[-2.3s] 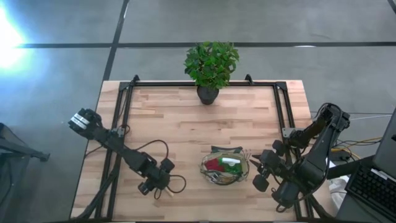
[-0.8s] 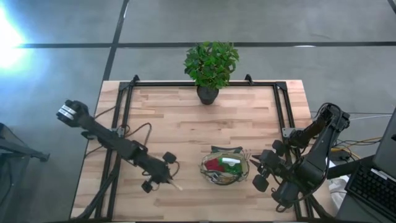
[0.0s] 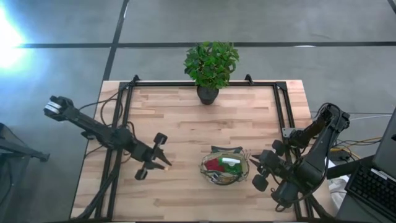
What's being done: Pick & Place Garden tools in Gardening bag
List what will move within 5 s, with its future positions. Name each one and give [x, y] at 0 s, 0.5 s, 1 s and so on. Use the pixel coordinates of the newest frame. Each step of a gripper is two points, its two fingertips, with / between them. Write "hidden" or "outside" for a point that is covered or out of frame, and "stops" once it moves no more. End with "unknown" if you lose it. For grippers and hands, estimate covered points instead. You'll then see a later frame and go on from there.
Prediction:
small wooden-handled garden tool: [166, 168] [172, 160] [184, 155] [199, 150] [202, 149] [200, 150] [200, 150] [203, 146] [204, 143] stops
robot's left gripper: [172, 166]/[170, 170] [171, 159]/[169, 162] [185, 154]/[183, 157] [204, 146]/[203, 150] [204, 149]/[203, 153] [201, 149]/[200, 152] [201, 150]/[200, 153] [204, 148]/[203, 152] [206, 143]/[205, 146] stops
robot's right gripper: [250, 159]/[252, 157] [249, 157]/[250, 155] [243, 155]/[246, 152] [236, 153]/[238, 150] [247, 161]/[249, 158] [257, 173]/[259, 171] [255, 174]/[257, 172] [242, 164]/[244, 161] [230, 149]/[233, 145] [221, 144]/[227, 138] [211, 147]/[215, 140]

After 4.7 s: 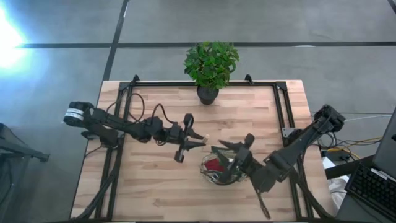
small wooden-handled garden tool: [206, 140] [206, 141] [206, 142] [210, 143] [229, 150] [248, 161] [256, 177] [253, 171] [250, 166] [248, 164] [246, 165]
robot's left gripper: [206, 140]/[206, 144] [207, 142]/[206, 145] [207, 142]/[206, 146] [207, 143]/[206, 146] [208, 138]/[204, 152] [193, 128]/[191, 143] [188, 126]/[185, 142] [187, 123]/[186, 139] [187, 122]/[186, 138] stops
robot's right gripper: [214, 148]/[219, 141] [205, 146]/[209, 139] [202, 141]/[205, 136] [203, 140]/[204, 138] [214, 137]/[215, 135] [247, 159]/[248, 156] [258, 181]/[258, 179] [256, 169]/[256, 167] [250, 163]/[251, 160] [247, 166]/[248, 164] [245, 168]/[246, 166]

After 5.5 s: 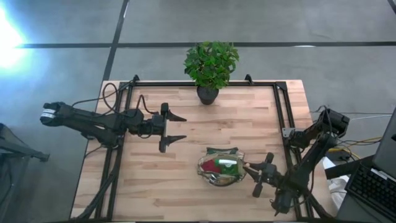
robot's left gripper: [187, 120]/[187, 136] [187, 120]/[187, 136] [186, 117]/[187, 133] [186, 120]/[186, 135] [181, 123]/[181, 131] [177, 123]/[177, 123] [172, 122]/[172, 122] [169, 118]/[169, 118] [166, 116]/[166, 116] [158, 104]/[158, 104] [156, 103]/[156, 103]
robot's right gripper: [243, 166]/[244, 164] [241, 167]/[241, 165] [238, 171]/[242, 164] [241, 170]/[244, 161] [251, 153]/[252, 151] [248, 139]/[248, 138] [247, 139]/[247, 138] [253, 131]/[253, 130] [251, 130]/[251, 130] [249, 123]/[249, 123] [248, 124]/[248, 124]

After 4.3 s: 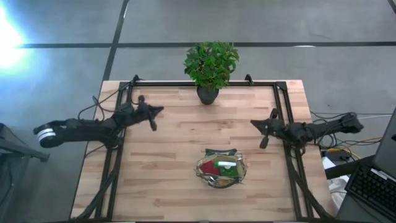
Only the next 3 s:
robot's left gripper: [165, 110]/[165, 110] [156, 103]/[156, 103] stops

